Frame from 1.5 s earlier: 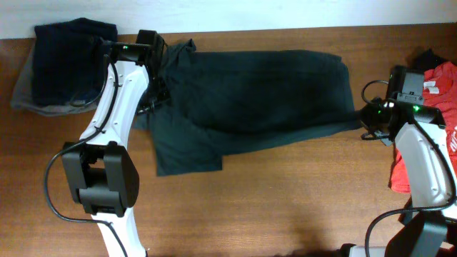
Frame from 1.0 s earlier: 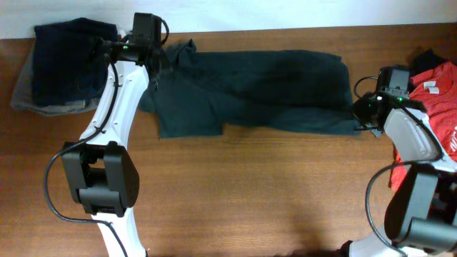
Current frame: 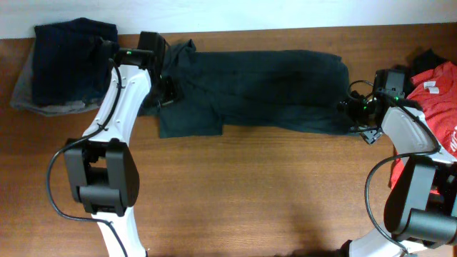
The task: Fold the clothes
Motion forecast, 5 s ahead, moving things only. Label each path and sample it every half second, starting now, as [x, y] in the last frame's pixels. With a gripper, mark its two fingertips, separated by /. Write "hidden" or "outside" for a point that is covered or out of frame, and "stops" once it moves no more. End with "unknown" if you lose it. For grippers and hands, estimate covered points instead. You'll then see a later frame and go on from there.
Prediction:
robot's left gripper: [149, 113]/[177, 102] [157, 129]/[182, 120] [166, 132]/[176, 129] [170, 107]/[170, 107] [174, 66]/[174, 66] [171, 71]/[183, 66] [160, 50]/[190, 42] [160, 28]/[190, 23] [176, 40]/[206, 40] [179, 41]/[208, 43] [179, 54]/[207, 56]
robot's right gripper: [341, 109]/[361, 132] [340, 111]/[361, 133] [340, 111]/[361, 134] [340, 112]/[361, 134] [340, 111]/[361, 133] [338, 111]/[360, 133] [345, 64]/[369, 84] [319, 54]/[345, 70] [319, 54]/[347, 69] [326, 58]/[356, 71] [323, 63]/[351, 75]

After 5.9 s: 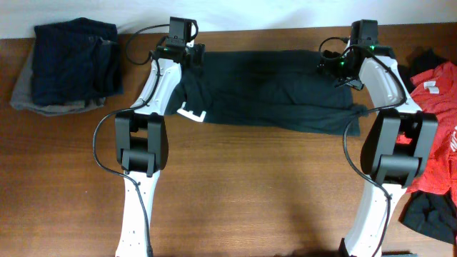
dark green T-shirt: [250, 89] [250, 89] [250, 89] [250, 89] [250, 89] [250, 89] [250, 90] [251, 91] [255, 96] [257, 100] [258, 103]
robot's left gripper: [178, 51]/[198, 53] [180, 52]/[197, 53] [182, 52]/[198, 53] [182, 52]/[198, 54] [183, 53]/[197, 54] [188, 54]/[192, 54] [187, 46]/[187, 46] [181, 52]/[181, 52] [168, 60]/[168, 60] [139, 69]/[139, 69] [140, 80]/[140, 80]
robot's right gripper: [319, 68]/[346, 80] [319, 59]/[345, 71] [318, 63]/[340, 74] [321, 59]/[342, 69] [327, 62]/[340, 68] [334, 71]/[334, 71] [343, 68]/[343, 68] [347, 70]/[347, 70] [365, 77]/[365, 77] [372, 84]/[373, 85] [371, 96]/[371, 97]

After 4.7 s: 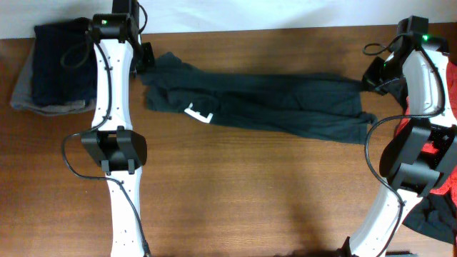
dark green T-shirt: [257, 101] [259, 104] [261, 108] [263, 108] [264, 109] [264, 109] [264, 109] [262, 109] [259, 109] [279, 110] [289, 110]
robot's left gripper: [140, 72]/[140, 72] [141, 82]/[141, 82] [141, 83]/[146, 82] [134, 83]/[156, 76] [154, 74]/[185, 68] [153, 73]/[185, 68] stops
robot's right gripper: [371, 89]/[372, 89] [373, 101]/[373, 101] [379, 118]/[381, 119] [367, 112]/[400, 127] [378, 111]/[411, 125] [365, 110]/[389, 120] [357, 113]/[379, 125] [343, 109]/[362, 120] [336, 116]/[340, 118] [371, 122]/[371, 122] [363, 108]/[363, 108]

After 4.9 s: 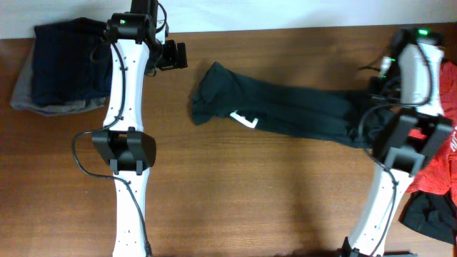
dark green T-shirt: [293, 110] [275, 108] [275, 108] [275, 108] [275, 108] [275, 108] [277, 106] [264, 104] [249, 102] [250, 102] [263, 105]
robot's right gripper: [375, 111]/[375, 111] [309, 105]/[339, 102] [338, 99]/[370, 105] [349, 101]/[370, 115] [334, 109]/[348, 120] [348, 115]/[349, 116] [351, 112]/[352, 112] [316, 99]/[316, 99] [276, 97]/[288, 97] [259, 92]/[264, 92] [307, 62]/[316, 63]

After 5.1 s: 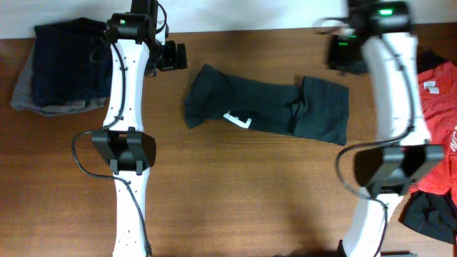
dark green T-shirt: [266, 106] [266, 106] [266, 106] [266, 105] [278, 104] [255, 102] [246, 101] [243, 101] stops
robot's right gripper: [333, 67]/[345, 70] [340, 107]/[361, 117] [326, 117]/[344, 128] [336, 121]/[337, 122] [340, 109]/[341, 109] [298, 104]/[301, 104] [297, 98]/[298, 98] [267, 99]/[277, 97] [250, 97]/[271, 94] [291, 62]/[291, 62] [258, 76]/[258, 76]

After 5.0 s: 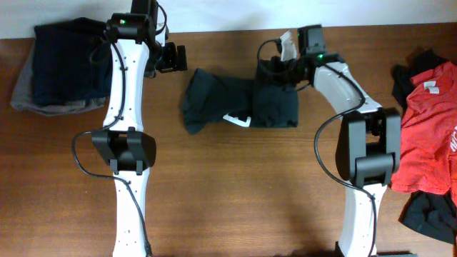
dark green T-shirt: [242, 99] [241, 102] [241, 101] [241, 101] [241, 101] [241, 101] [241, 101] [242, 101] [247, 101] [214, 97] [202, 94]
robot's left gripper: [153, 74]/[185, 68] [153, 74]/[184, 69] [153, 74]/[184, 69] [153, 75]/[184, 69] [162, 74]/[192, 70] [169, 95]/[193, 87] [184, 102]/[204, 95] [194, 105]/[214, 98] [218, 101]/[218, 101] [183, 102]/[184, 102] [174, 92]/[174, 92]
robot's right gripper: [258, 76]/[258, 76] [253, 95]/[253, 95] [266, 89]/[267, 90] [258, 127]/[259, 128] [267, 97]/[290, 106] [275, 103]/[302, 110] [275, 102]/[302, 110] [275, 102]/[302, 109] [275, 102]/[302, 109] [277, 101]/[304, 108] [280, 97]/[307, 103]

